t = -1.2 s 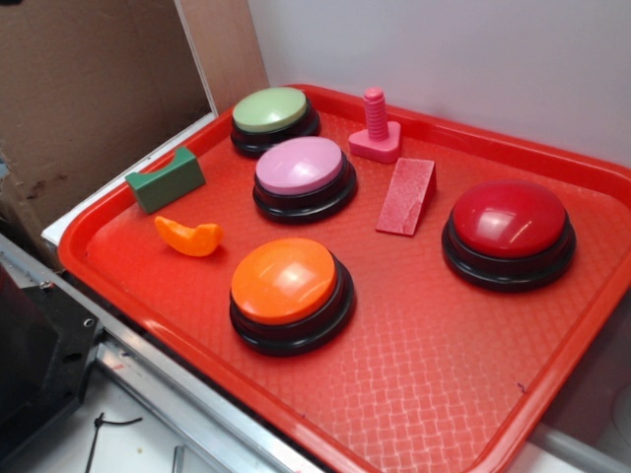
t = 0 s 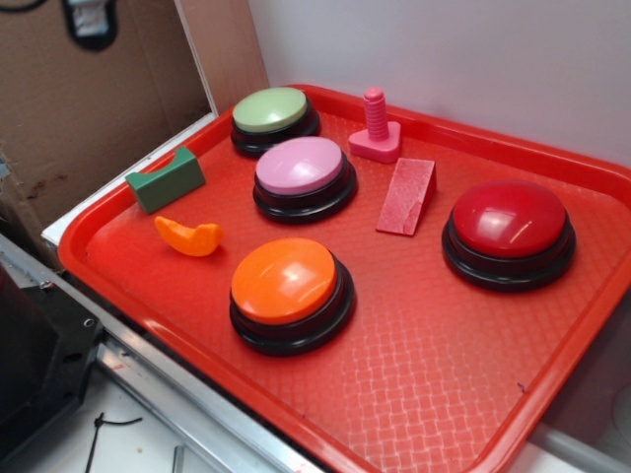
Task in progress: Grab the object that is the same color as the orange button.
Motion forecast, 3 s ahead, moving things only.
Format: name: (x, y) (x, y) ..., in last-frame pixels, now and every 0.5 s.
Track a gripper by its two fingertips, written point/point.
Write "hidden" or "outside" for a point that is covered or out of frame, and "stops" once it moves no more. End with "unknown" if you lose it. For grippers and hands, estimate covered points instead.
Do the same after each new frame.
orange toy fruit slice: (189, 237) (189, 237) (189, 237) (189, 237) (175, 212) (140, 147) (104, 82)
robot's right gripper: (106, 29)/(114, 50) (139, 137)/(100, 184) (183, 180)/(148, 230) (187, 213)/(156, 259) (179, 236)/(161, 267) (159, 239)/(151, 260) (85, 141)/(96, 157)

